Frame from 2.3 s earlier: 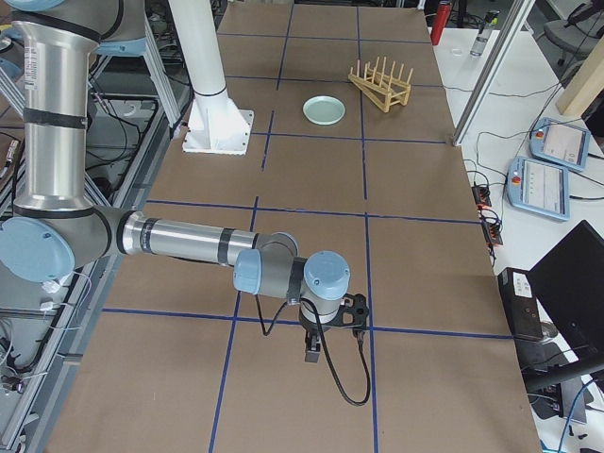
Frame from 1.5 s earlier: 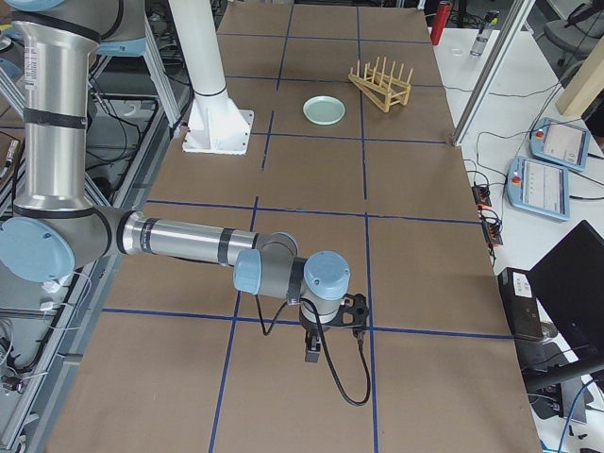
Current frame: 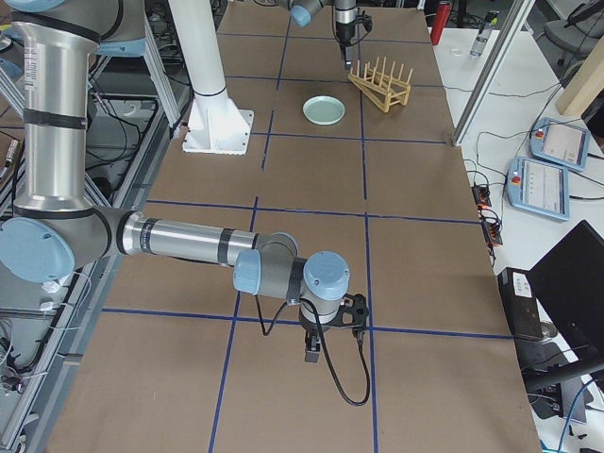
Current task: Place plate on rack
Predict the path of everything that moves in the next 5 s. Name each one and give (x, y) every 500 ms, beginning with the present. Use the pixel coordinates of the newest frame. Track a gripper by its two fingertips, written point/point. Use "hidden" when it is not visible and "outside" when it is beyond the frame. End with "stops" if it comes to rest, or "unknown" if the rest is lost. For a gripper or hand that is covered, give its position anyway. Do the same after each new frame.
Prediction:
pale green plate: (324, 110) (324, 110) (324, 110) (324, 110) (324, 110) (324, 110) (325, 109) (326, 109) (335, 98) (357, 73) (377, 54)
right gripper: (348, 70)/(346, 66) (343, 85)/(341, 81) (337, 100)/(335, 97) (334, 113)/(332, 109) (338, 120)/(335, 116) (338, 124)/(336, 120) (333, 123)/(332, 120) (331, 120)/(330, 118) (341, 103)/(339, 100) (363, 67)/(361, 65) (384, 41)/(382, 40)

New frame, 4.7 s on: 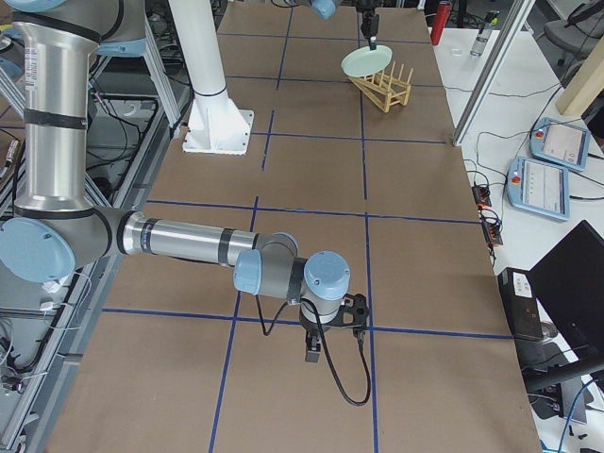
pale green plate: (367, 61) (386, 48) (402, 37) (403, 44) (405, 51) (400, 59) (395, 66) stops
right gripper: (374, 50)/(372, 48) (393, 32)/(391, 32) (411, 17)/(409, 19) (411, 25)/(409, 27) (411, 33)/(410, 34) (407, 41)/(405, 43) (403, 49)/(399, 51) (395, 50)/(391, 52) (385, 49)/(382, 50) (377, 48)/(373, 48) outside

